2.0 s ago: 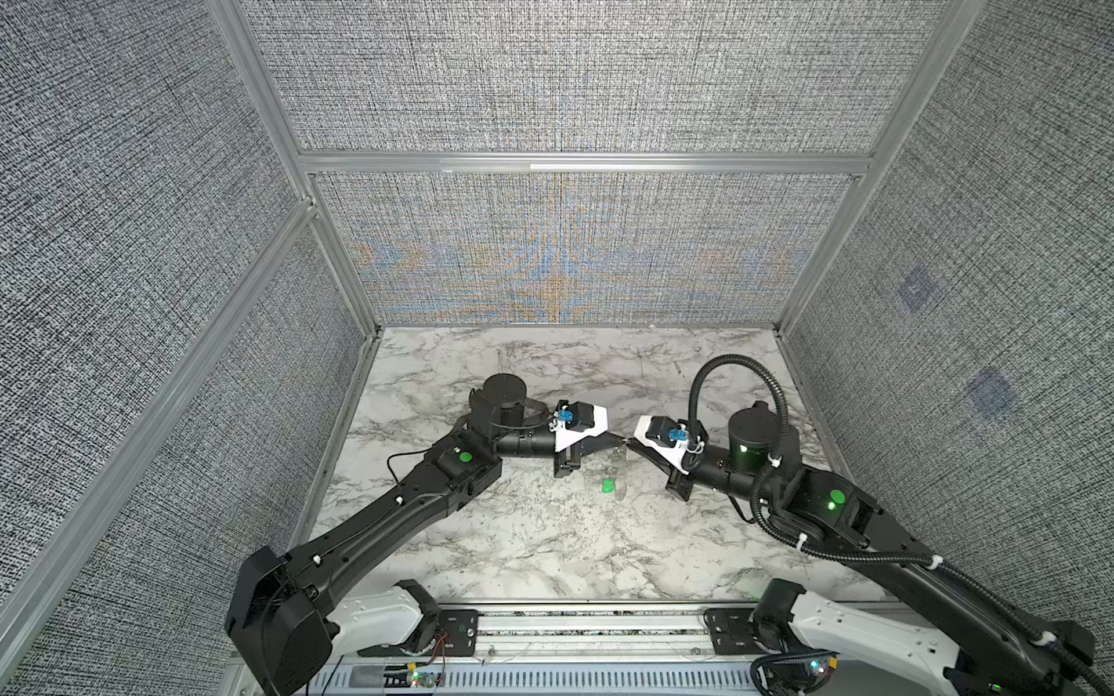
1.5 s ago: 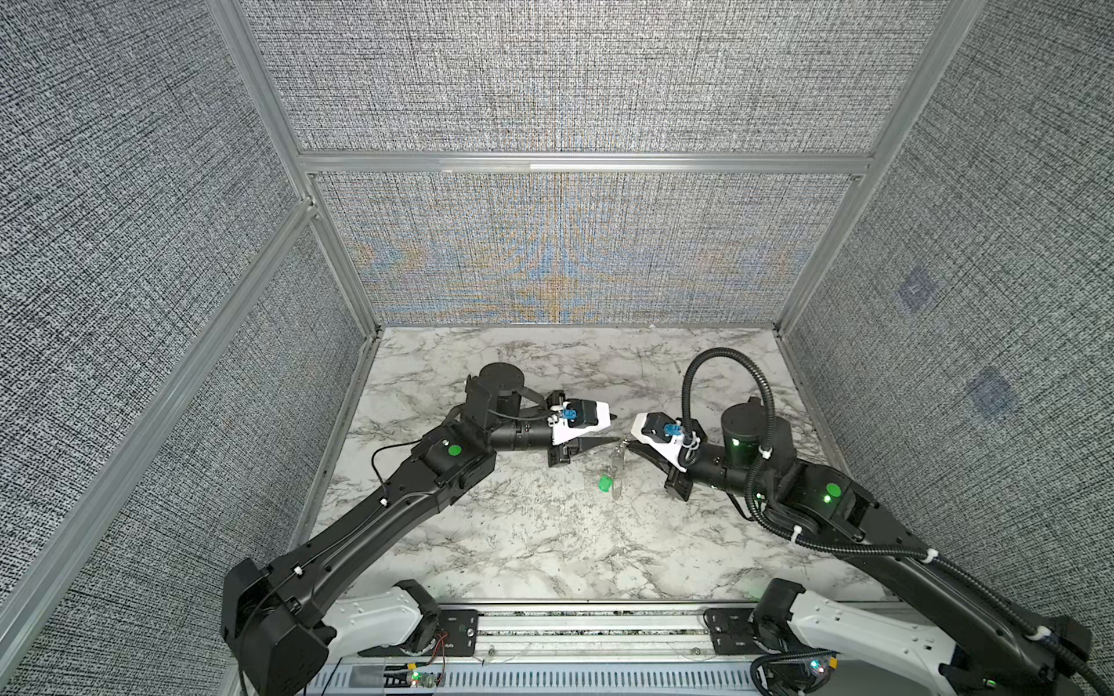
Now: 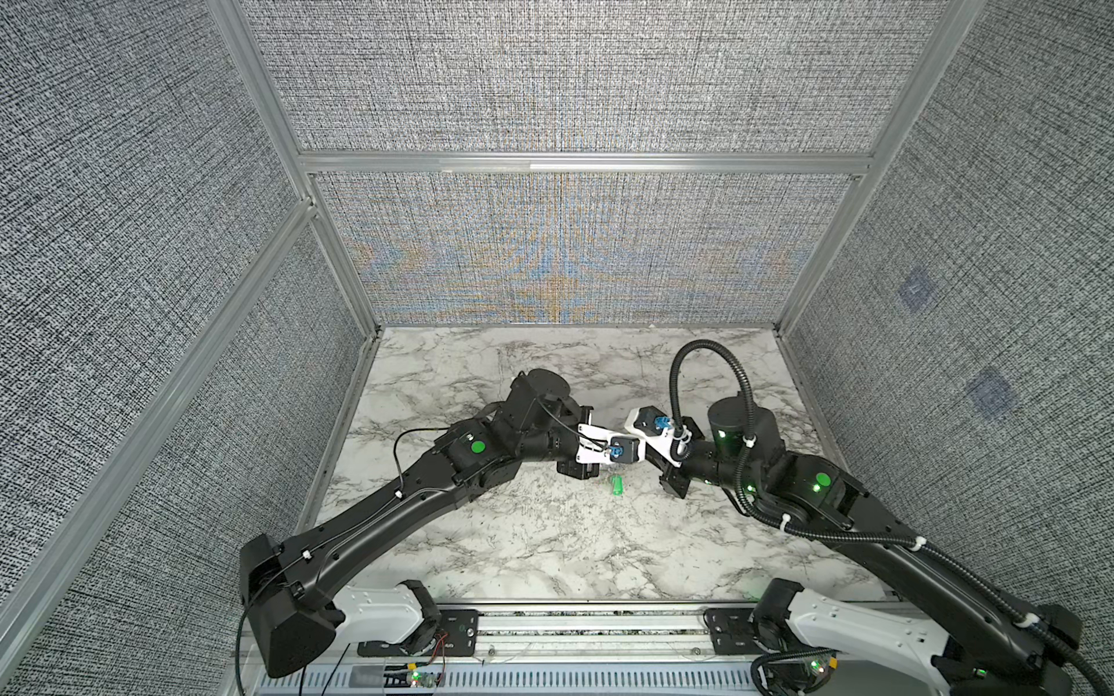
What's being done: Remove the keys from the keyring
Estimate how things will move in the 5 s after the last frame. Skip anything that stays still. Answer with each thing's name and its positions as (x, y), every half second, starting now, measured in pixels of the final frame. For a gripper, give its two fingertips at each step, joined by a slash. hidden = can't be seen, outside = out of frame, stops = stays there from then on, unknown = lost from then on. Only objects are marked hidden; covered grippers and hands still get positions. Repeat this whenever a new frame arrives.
grey metal keyring plate: (614, 463) (618, 462) (622, 462) (623, 466) (626, 465) (631, 462) (634, 450) (636, 438) (621, 440) (594, 450) (568, 460)
key with green tag: (616, 482) (615, 476) (614, 472) (614, 473) (614, 473) (615, 469) (620, 451) (625, 432) (608, 436) (576, 455) (545, 474)
left gripper: (628, 445)/(628, 449) (631, 444)/(631, 448) (634, 444)/(634, 447) (633, 444)/(633, 447) (631, 443)/(631, 446) (628, 438)/(628, 442) (623, 429)/(623, 432) (618, 420)/(618, 423) (600, 427)/(599, 431) (573, 445)/(572, 451) (547, 463)/(544, 471)
right gripper: (634, 442)/(634, 447) (634, 446)/(634, 451) (633, 449)/(633, 454) (632, 448)/(632, 453) (633, 446)/(633, 452) (634, 445)/(634, 450) (636, 445)/(636, 450) (638, 444)/(638, 449) (640, 451)/(640, 457) (643, 464)/(643, 471) (645, 477)/(645, 485)

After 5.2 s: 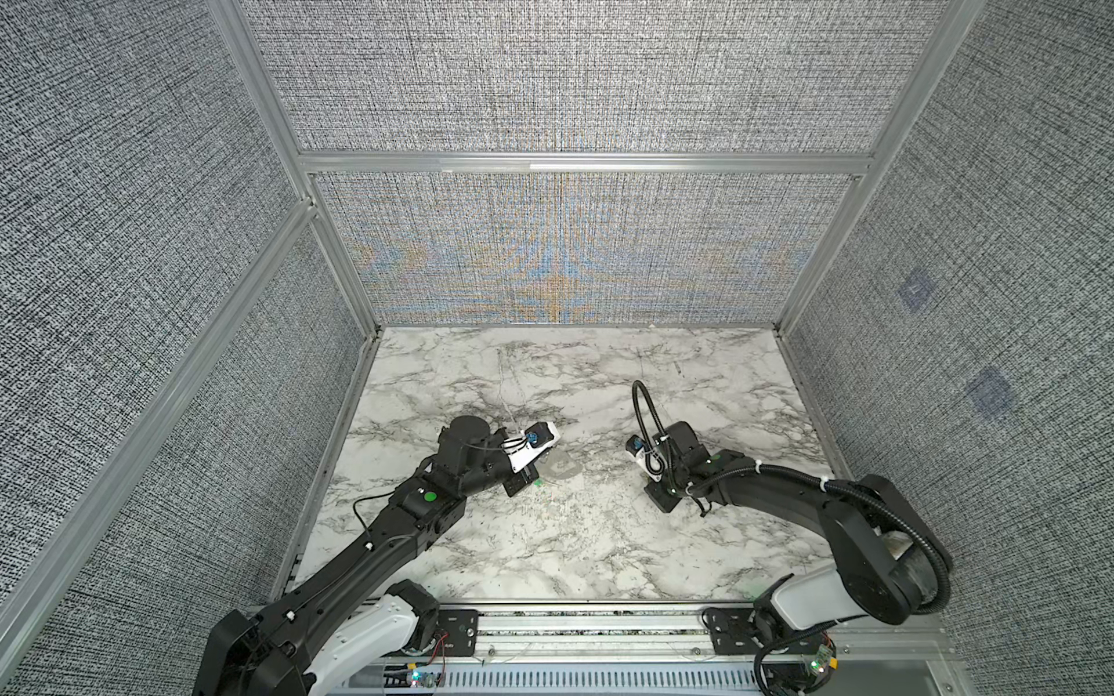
grey metal keyring plate: (557, 465) (566, 462) (572, 463) (578, 462) (581, 461) (581, 461) (581, 461) (587, 460) (595, 458) stops
left gripper: (536, 470)/(533, 478) (555, 457)/(549, 465) (577, 440)/(571, 451) (595, 426)/(597, 438) (587, 417)/(598, 428) (540, 429)/(555, 426) (526, 430)/(535, 430) (528, 437)/(536, 441) (529, 443)/(535, 450) (541, 438)/(543, 449) (540, 446)/(543, 456)
right gripper: (646, 482)/(646, 491) (663, 466)/(661, 474) (679, 450)/(676, 459) (688, 436)/(683, 443) (670, 428)/(664, 434) (607, 431)/(602, 438) (594, 443)/(590, 450) (599, 442)/(596, 448) (603, 433)/(601, 439) (587, 452)/(585, 458) (595, 445)/(594, 450)

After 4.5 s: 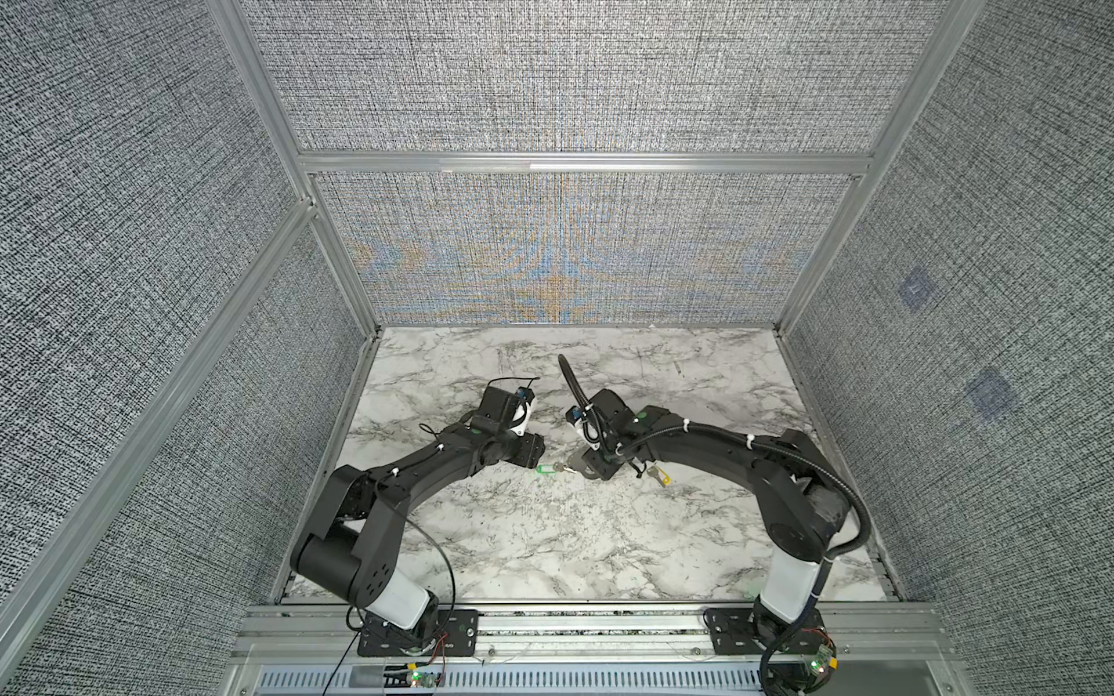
grey metal keyring plate: (595, 463) (597, 460) (596, 454) (590, 443) (587, 436) (587, 435) (587, 435) hidden (587, 435) hidden hidden
left gripper: (541, 438)/(543, 449) (540, 446)/(543, 456) (531, 440)/(535, 452) (527, 437)/(531, 449) (519, 432)/(525, 444) (507, 427)/(513, 438) (494, 426)/(501, 435) (502, 431)/(509, 440) (539, 447)/(546, 456) (572, 451)/(578, 457) (588, 452)/(595, 457)
right gripper: (587, 452)/(585, 458) (595, 445)/(594, 450) (601, 435)/(600, 441) (588, 419)/(587, 425) (565, 424)/(562, 430) (546, 436)/(543, 444) (534, 444)/(531, 452) (560, 453)/(558, 463) (608, 428)/(603, 437) (652, 438)/(646, 445) (672, 449)/(666, 456)

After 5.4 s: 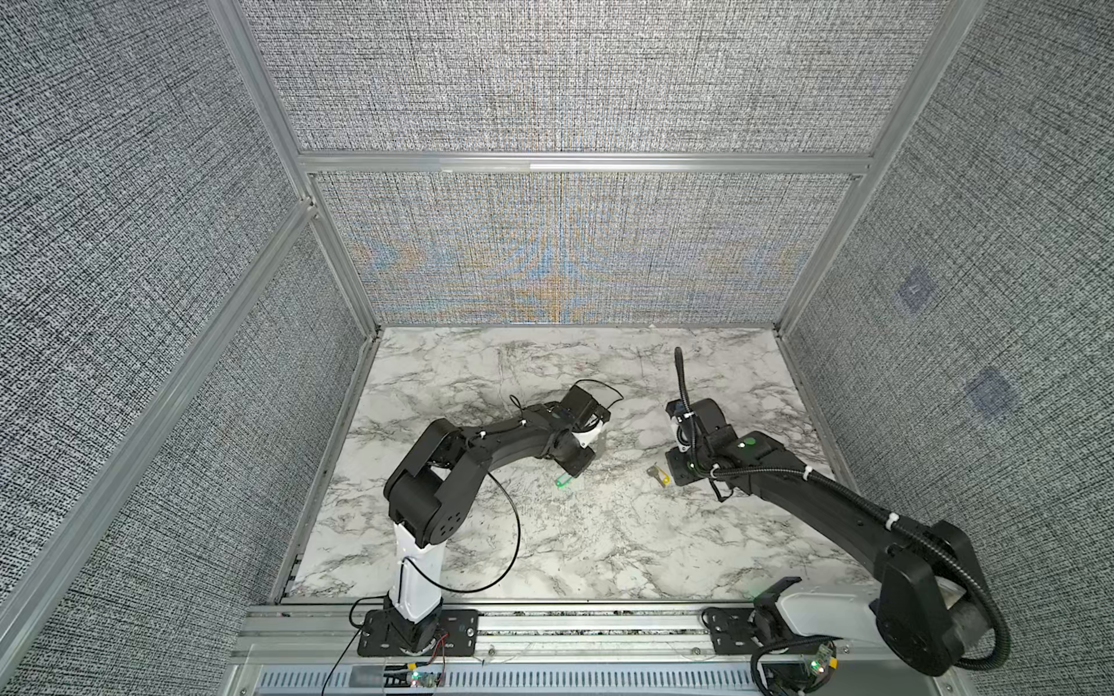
grey metal keyring plate: hidden (590, 437) (585, 444) (588, 456) (599, 477) (594, 468) (598, 476) stops
key with green tag: (564, 478) (564, 475) hidden (583, 445) (595, 456) (590, 459) (598, 463) stops
left gripper: (588, 452)/(594, 456) (592, 449)/(595, 452) (592, 433)/(595, 437) (594, 426)/(595, 430) (602, 437)/(602, 440) (606, 440)/(606, 444) (607, 444)/(607, 448) (599, 447)/(599, 451) (591, 449)/(591, 454) (597, 449)/(597, 454) (600, 448)/(600, 451)
right gripper: (670, 449)/(665, 456) (668, 449)/(663, 456) (668, 438)/(663, 447) (646, 428)/(639, 439) (616, 435)/(611, 447) (611, 440)/(607, 451) stops

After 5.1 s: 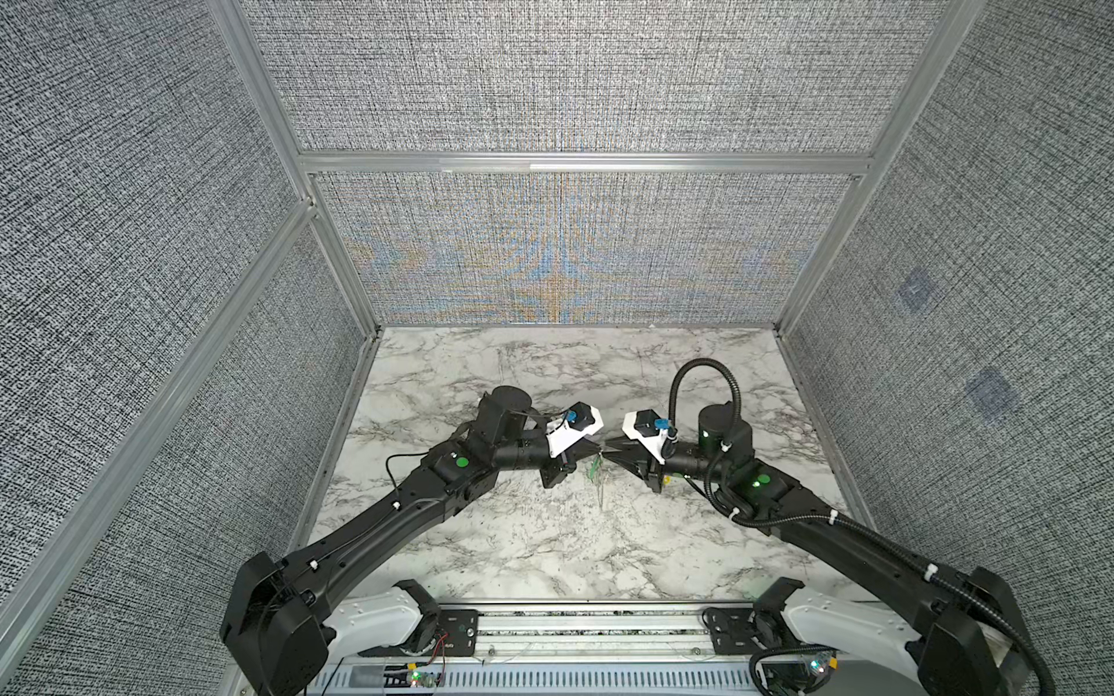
grey metal keyring plate: (599, 482) (592, 468) (595, 470) (594, 476) (597, 479) (601, 481) (598, 461) (593, 430) (592, 432) (593, 444) (593, 458)
left gripper: (601, 447)/(601, 451) (595, 442)/(595, 445) (597, 444)/(597, 447) (598, 447)/(598, 451) (596, 451)/(596, 455) (594, 455)/(594, 460) (590, 453)/(589, 459) (584, 449)/(582, 455) (583, 452)/(582, 458) (582, 457)/(582, 464) (581, 461)/(583, 470)
right gripper: (606, 442)/(602, 456) (616, 438)/(611, 454) (606, 442)/(602, 452) (600, 448)/(600, 453) (600, 451)/(600, 455) (599, 453)/(599, 457) (596, 450)/(596, 453) (591, 443)/(591, 446) (590, 448)/(590, 451) (590, 456)/(590, 460) (590, 465)/(590, 468)

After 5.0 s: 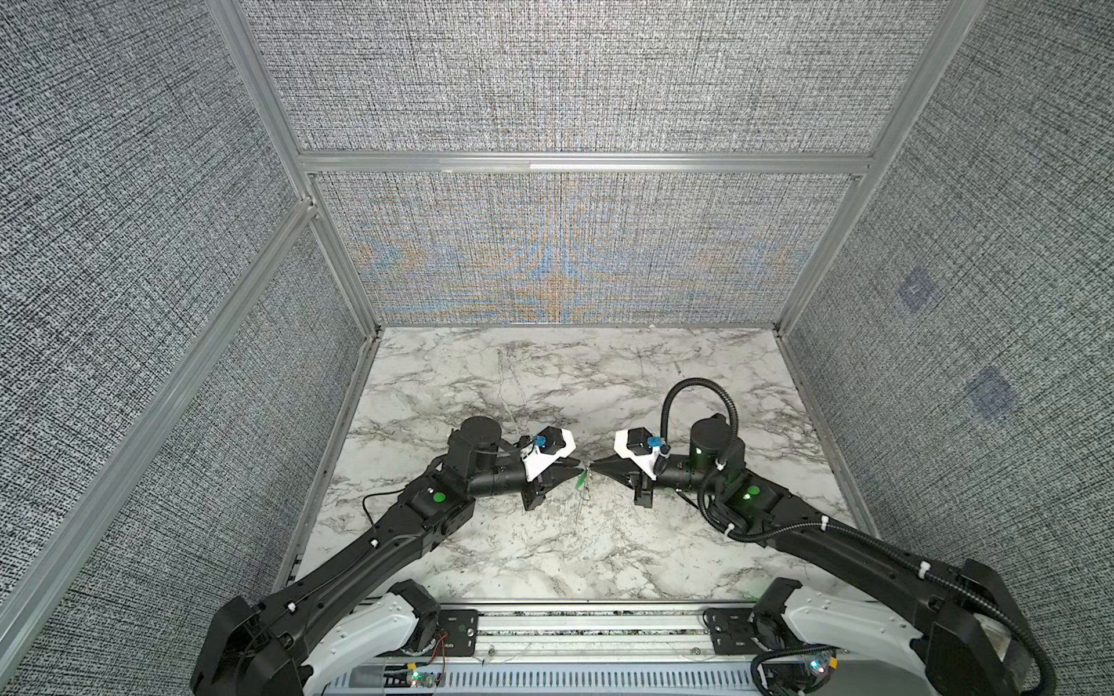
grey metal keyring plate: (594, 454) (590, 474) (592, 458) (585, 484) stops

